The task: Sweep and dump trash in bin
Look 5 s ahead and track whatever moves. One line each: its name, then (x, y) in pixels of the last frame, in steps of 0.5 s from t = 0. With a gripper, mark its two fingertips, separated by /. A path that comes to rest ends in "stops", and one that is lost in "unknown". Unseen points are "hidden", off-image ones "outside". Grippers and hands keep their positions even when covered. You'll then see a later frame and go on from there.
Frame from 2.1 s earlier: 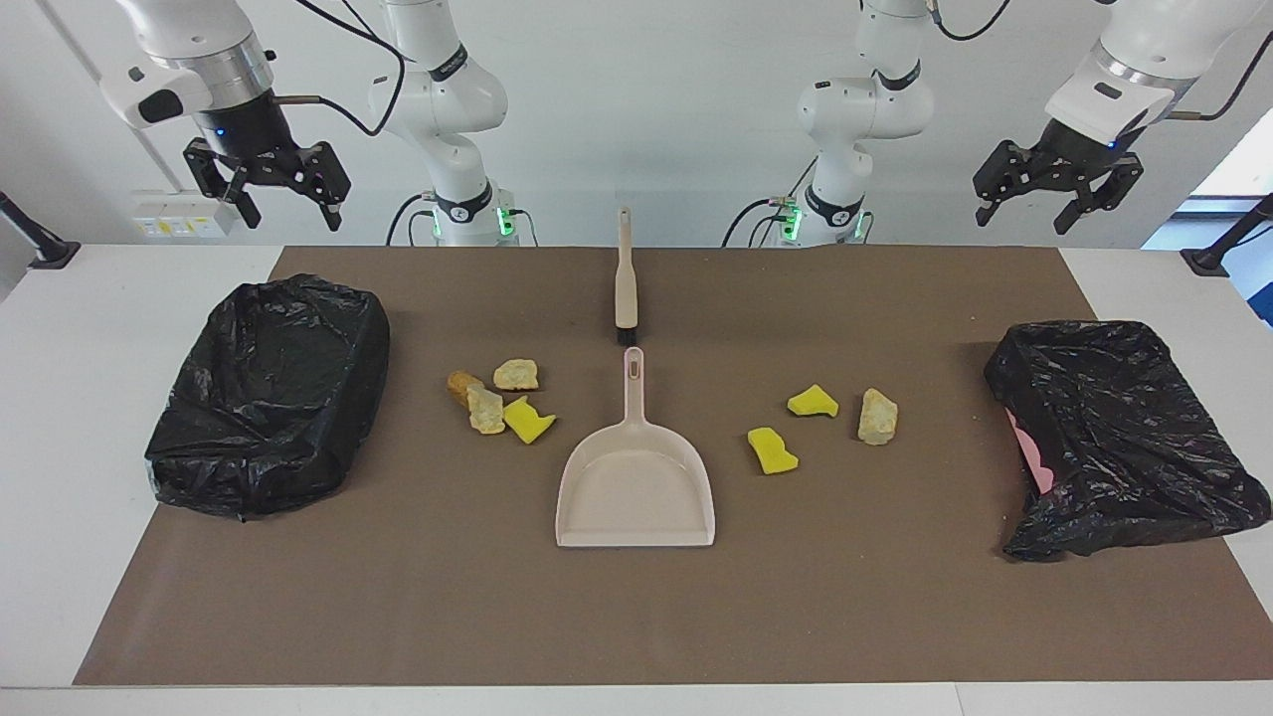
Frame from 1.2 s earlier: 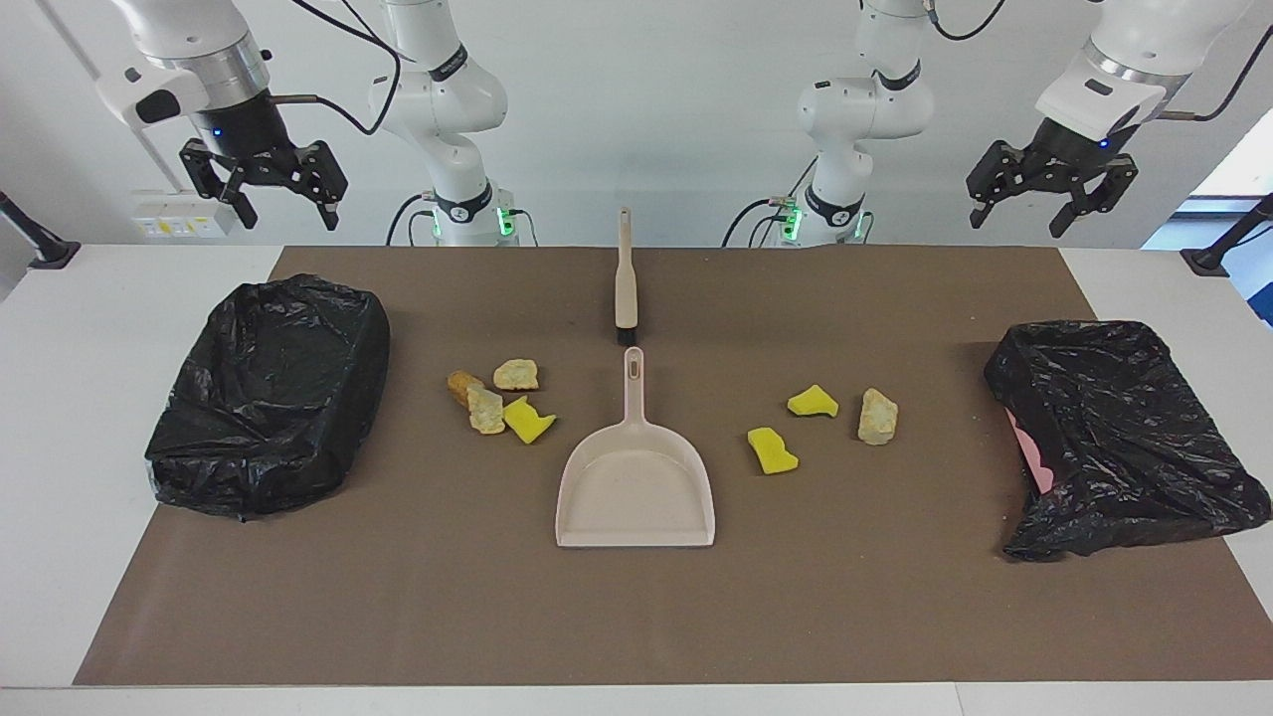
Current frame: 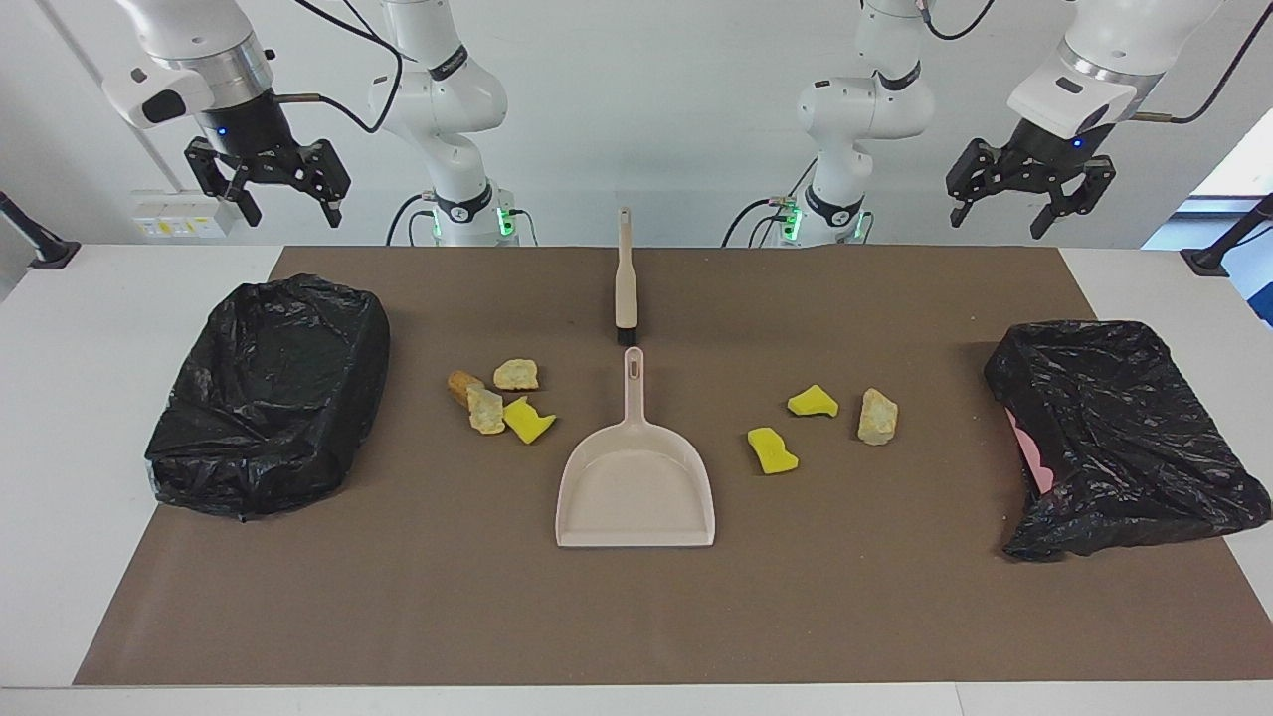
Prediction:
robot's left gripper: (954, 221)/(1029, 232) (934, 220)/(1009, 232) (853, 219)/(923, 230) (736, 214)/(797, 224) (691, 206)/(746, 217) (633, 221)/(683, 228) (610, 240)/(656, 246) (601, 239)/(644, 243) (618, 247)/(629, 248) (632, 244)/(636, 244) (627, 245)/(641, 246)
robot's right gripper: (259, 221)/(334, 222) (259, 221)/(334, 222) (259, 219)/(334, 221) (261, 216)/(336, 216) (264, 215)/(338, 216) (269, 216)/(342, 217) (275, 213)/(346, 216) (280, 211)/(350, 215) (311, 248)/(382, 248) (363, 291)/(432, 293) (377, 305)/(445, 308)

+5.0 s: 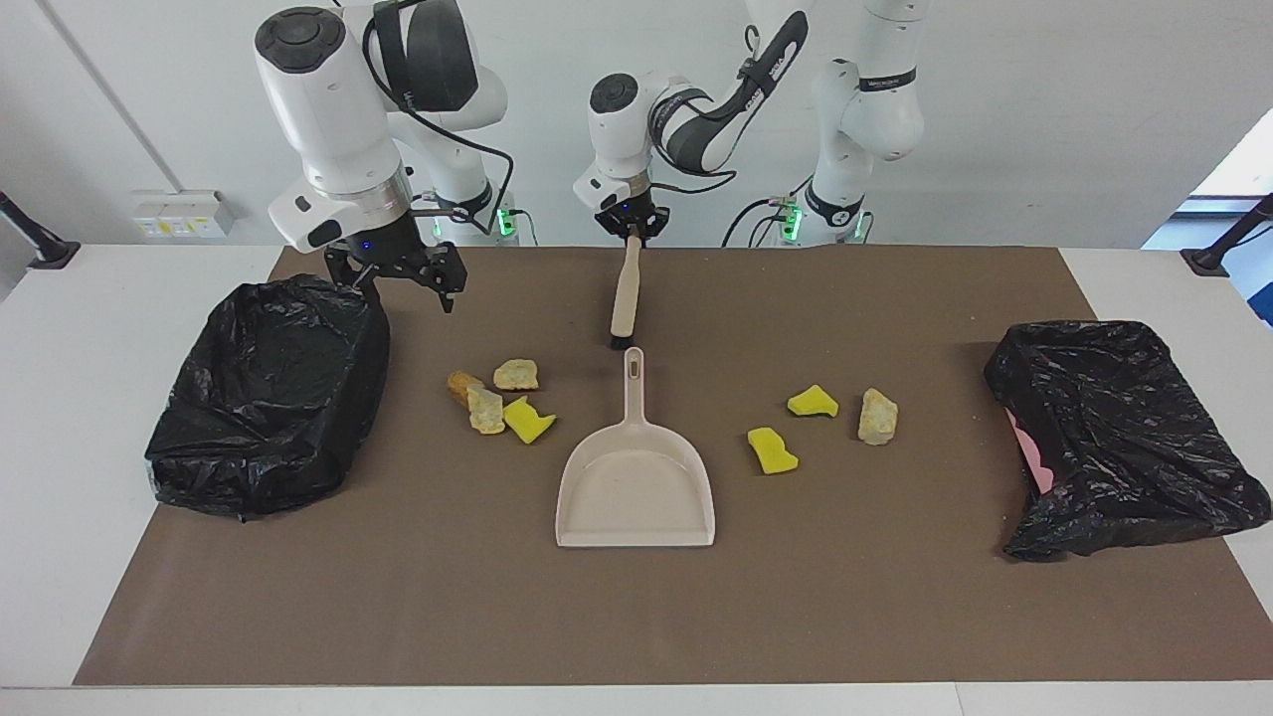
beige hand brush: (627, 290) (627, 290) (627, 290) (649, 298) (735, 315) (910, 353) (932, 362) (895, 371) (868, 375) (845, 368) (848, 363)
pale pink dustpan: (634, 473) (634, 473) (634, 473) (634, 473) (634, 473) (634, 473) (634, 473) (629, 477) (622, 462) (627, 411) (627, 410)
beige foam chunk: (877, 416) (877, 416) (877, 416) (877, 416) (877, 416) (877, 416) (877, 416) (872, 417) (845, 421) (824, 426) (827, 426)
robot's left gripper: (627, 245)/(641, 246) (625, 246)/(643, 247) (630, 250)/(642, 251) (677, 246)/(691, 246) (781, 283)/(796, 281) (875, 304)/(890, 299) (888, 320)/(902, 315) (868, 318)/(882, 315) (827, 322)/(842, 321) (820, 317)/(834, 315) (822, 310)/(835, 308)
robot's right gripper: (377, 305)/(444, 309) (377, 308)/(444, 312) (378, 308)/(445, 313) (383, 309)/(449, 313) (501, 346)/(563, 354) (596, 372)/(652, 378) (603, 384)/(654, 390) (617, 391)/(637, 392) (556, 355)/(573, 345) (545, 355)/(558, 341) (545, 355)/(558, 341)

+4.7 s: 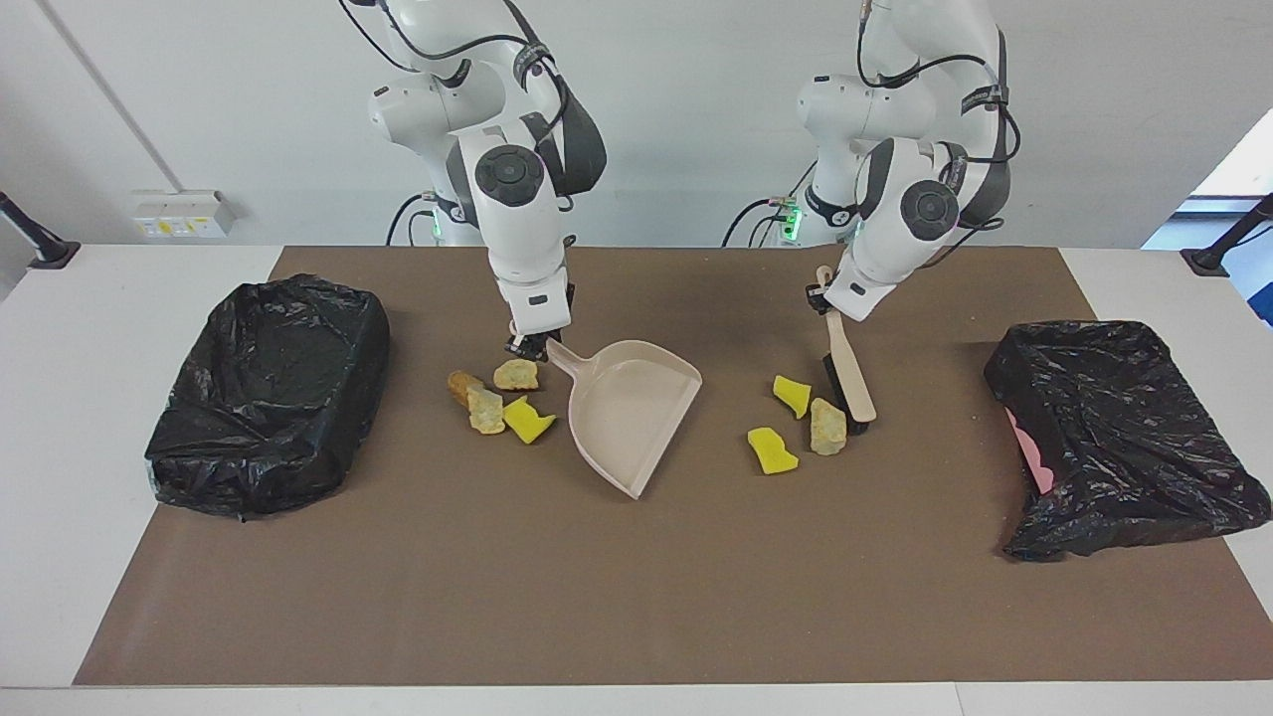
beige hand brush: (845, 364) (849, 362) (849, 362) (847, 362) (829, 361) (778, 354) (738, 336) (779, 348) (819, 387) (775, 377) (747, 360)
pale pink dustpan: (627, 410) (627, 410) (637, 412) (657, 412) (684, 407) (688, 404) (688, 404) (688, 403) (686, 400) stops
small yellow-green sponge piece: (792, 396) (792, 396) (792, 396) (792, 396) (787, 394) (776, 390) hidden (707, 399) (704, 396) (689, 388) (662, 380)
beige foam chunk: (827, 426) (827, 426) (827, 426) (827, 426) (817, 428) (785, 428) (775, 412) (782, 409) (776, 411) (739, 396) (693, 389)
robot's left gripper: (821, 311)/(835, 310) (822, 310)/(835, 308) (822, 310)/(836, 308) (822, 310)/(835, 308) (794, 311)/(808, 309) (731, 297)/(745, 296) (717, 270)/(732, 271) (779, 292)/(794, 293) (819, 336)/(833, 337) (766, 318)/(780, 321) (735, 295)/(749, 298)
robot's right gripper: (545, 355)/(558, 341) (543, 358)/(554, 343) (557, 366)/(567, 352) (577, 378)/(584, 363) (604, 390)/(608, 375) (607, 389)/(610, 374) (607, 389)/(610, 374) (606, 389)/(610, 374) (606, 379)/(611, 364) (603, 364)/(609, 350) (603, 364)/(610, 350)

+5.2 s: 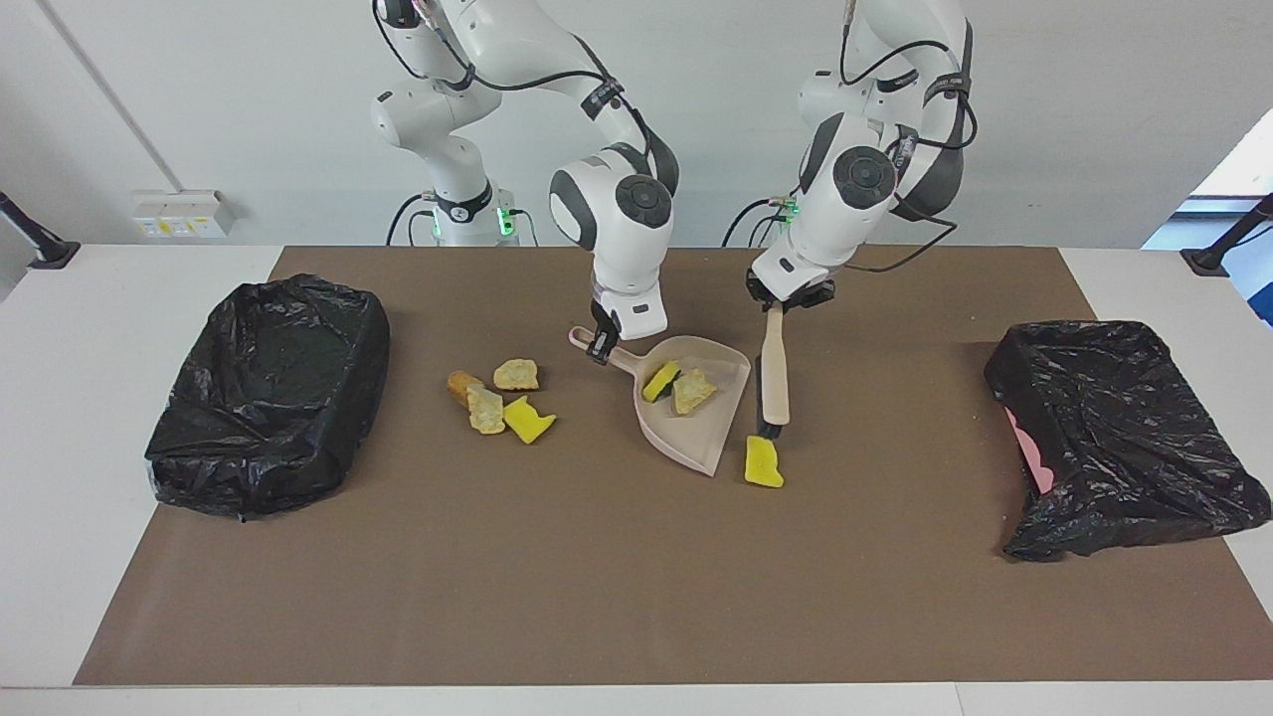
beige hand brush: (774, 364) (826, 433) (794, 432) (736, 394) (763, 392) (773, 377) (711, 308) (664, 273) (661, 274) stops
pale pink dustpan: (682, 396) (686, 394) (686, 394) (686, 394) (684, 396) (643, 404) (501, 388) (321, 350) (245, 325) (221, 303) (212, 300)
small yellow-green sponge piece: (660, 380) (666, 376) (666, 376) (663, 374) (662, 376) (621, 380) (482, 360) (307, 323) (232, 297) (247, 296) (291, 304)
curved yellow sponge piece: (762, 461) (762, 461) (751, 454) (705, 410) (707, 416) (668, 426) (527, 412) (349, 370) (270, 347) (300, 341) (316, 340)
beige foam chunk: (694, 392) (696, 392) (696, 392) (687, 385) (688, 387) (647, 394) (509, 374) (333, 337) (256, 313) (277, 309) (327, 315)
robot's left gripper: (763, 308)/(778, 310) (824, 377)/(840, 380) (808, 378)/(823, 382) (757, 336)/(770, 342) (774, 333)/(789, 336) (765, 304)/(781, 303) (693, 259)/(707, 258) (647, 228)/(660, 227) stops
robot's right gripper: (601, 362)/(609, 348) (608, 351)/(617, 338) (608, 351)/(617, 338) (608, 351)/(617, 338) (606, 353)/(615, 340) (548, 354)/(559, 340) (414, 325)/(431, 312) (214, 286)/(234, 272) (101, 249)/(121, 236) (101, 259)/(111, 243) (98, 264)/(105, 246)

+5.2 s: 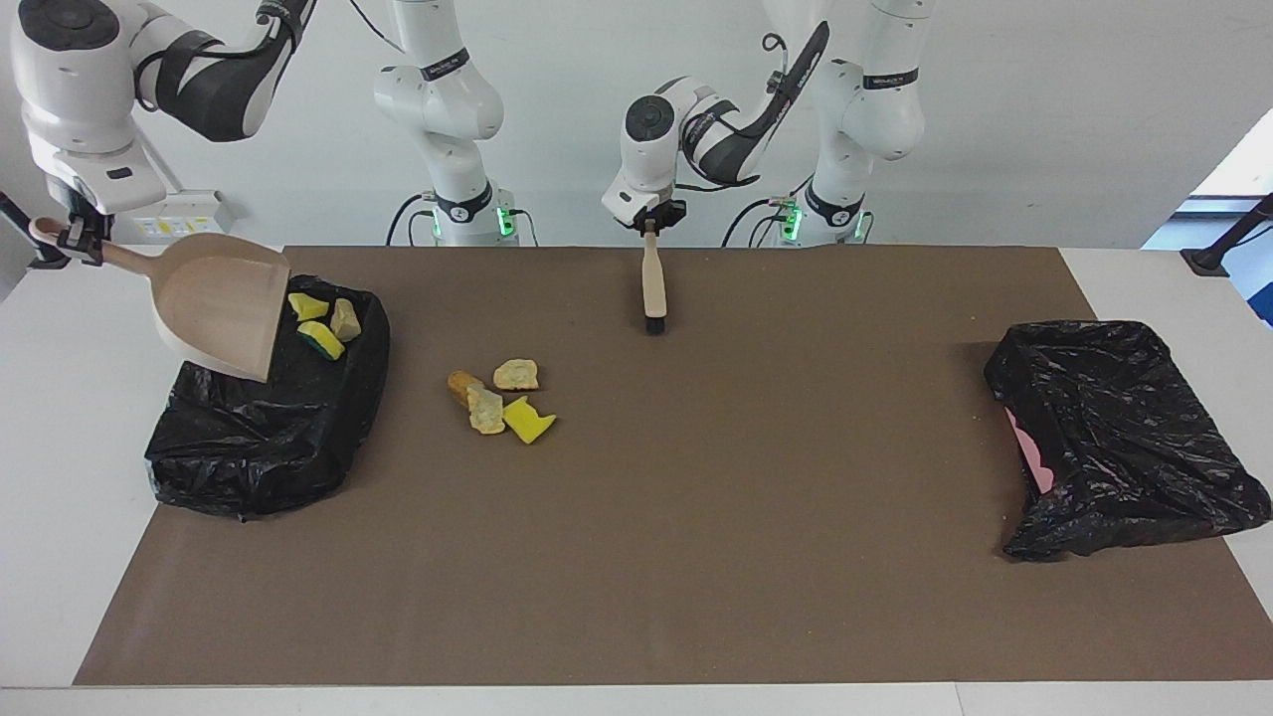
pale pink dustpan: (209, 300) (188, 280) (214, 283) (391, 356) (508, 391) (567, 417) (667, 469) stops
robot's left gripper: (641, 232)/(653, 232) (635, 232)/(665, 231) (634, 246)/(682, 246) (692, 268)/(751, 271) (796, 260)/(862, 264) (902, 224)/(973, 230) (960, 217)/(1032, 223) (978, 209)/(1052, 221) stops
robot's right gripper: (91, 261)/(99, 243) (40, 209)/(53, 192) (152, 215)/(174, 204) (322, 256)/(347, 250) (483, 297)/(505, 294) (589, 346)/(609, 344) (645, 384)/(665, 382) (632, 390)/(675, 387) (618, 303)/(676, 297) (630, 223)/(683, 215) (628, 215)/(674, 208)

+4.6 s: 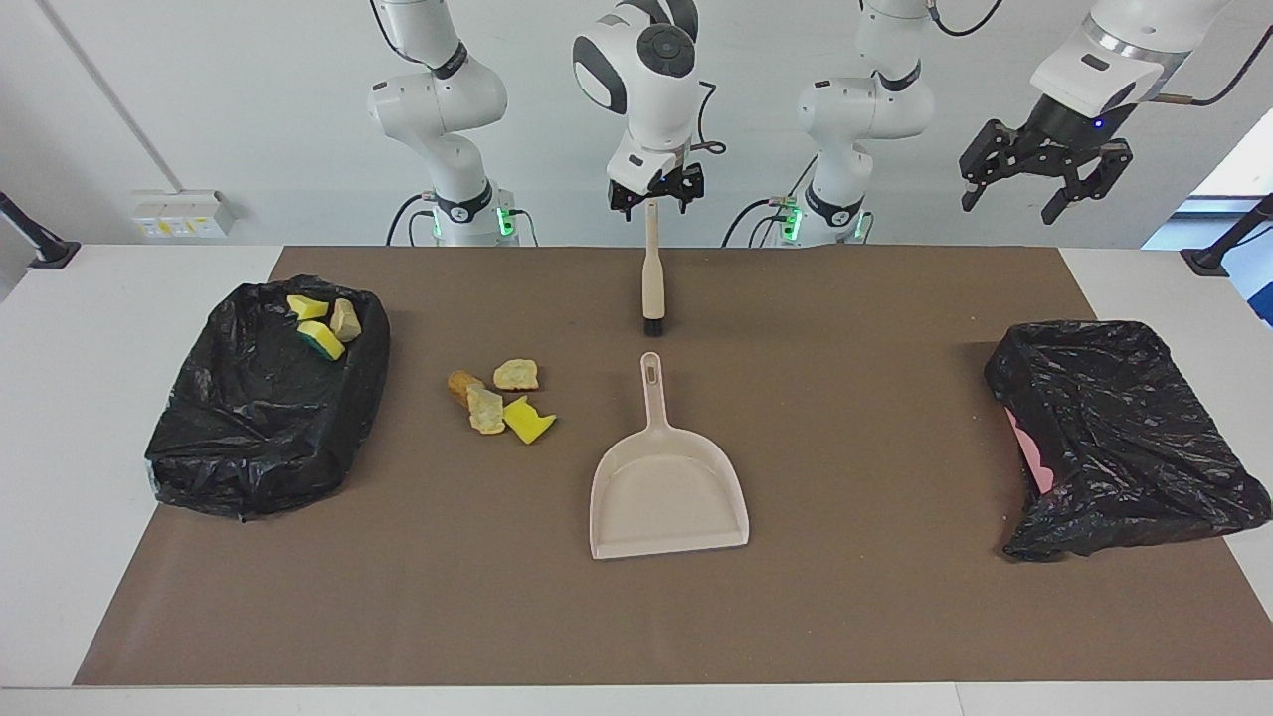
beige hand brush: (652, 276) (652, 276) (652, 276) (652, 276) (652, 276) (639, 281) (616, 291) (551, 313) (454, 342) (412, 358) (449, 357)
pale pink dustpan: (666, 479) (666, 479) (666, 479) (666, 479) (666, 479) (666, 479) (666, 479) (666, 479) (659, 479) (650, 478) (652, 445)
robot's left gripper: (970, 206)/(1045, 217) (966, 208)/(1042, 220) (840, 256)/(912, 266) (726, 334)/(791, 341) (646, 376)/(704, 380) (627, 401)/(681, 403) (638, 409)/(672, 410) (640, 410)/(670, 411) (640, 410)/(668, 411) (647, 405)/(667, 407) (689, 348)/(706, 357)
robot's right gripper: (629, 217)/(680, 210) (627, 220)/(673, 212) (632, 230)/(677, 223) (631, 232)/(674, 226) (641, 234)/(662, 232) (633, 244)/(646, 243) (582, 254)/(596, 253) (493, 274)/(508, 275) (395, 294)/(412, 294) (407, 306)/(423, 305) (472, 304)/(487, 303)

